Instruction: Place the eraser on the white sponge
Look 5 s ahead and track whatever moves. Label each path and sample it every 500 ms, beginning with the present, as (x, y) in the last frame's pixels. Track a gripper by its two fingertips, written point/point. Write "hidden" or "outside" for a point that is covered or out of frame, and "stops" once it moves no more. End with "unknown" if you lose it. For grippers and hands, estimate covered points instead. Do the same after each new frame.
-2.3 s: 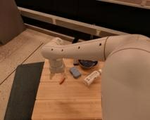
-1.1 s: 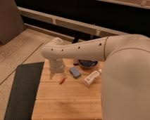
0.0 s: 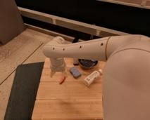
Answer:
black bowl: (88, 61) (88, 61) (88, 61) (88, 61) (88, 61) (88, 61) (88, 61) (89, 62) (89, 63) stops
white labelled bottle: (93, 78) (93, 78) (93, 78) (93, 78) (93, 78) (93, 78) (93, 78) (94, 79) (94, 81) (95, 82) (96, 82)
robot's right gripper: (53, 77)/(67, 76) (63, 61)/(76, 61) (64, 60)/(77, 60) (69, 62)/(81, 61) (69, 60)/(80, 58) (67, 59)/(78, 57) (67, 60)/(77, 58) (67, 61)/(76, 59) (70, 61)/(78, 59) (71, 57)/(79, 55) (71, 56)/(79, 54)

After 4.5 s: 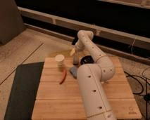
grey and black eraser: (76, 61) (76, 61) (76, 61) (76, 61) (76, 61) (76, 61) (75, 61) (74, 60) (73, 58) (74, 61) (75, 66)
robot's right gripper: (71, 57)/(79, 55) (71, 56)/(79, 54) (73, 53)/(81, 50) (71, 60)/(79, 56) (70, 61)/(79, 57) (70, 61)/(79, 58) (71, 61)/(76, 59) (73, 58)/(74, 58) (71, 57)/(72, 56) (71, 62)/(72, 62) (73, 68)/(74, 67)

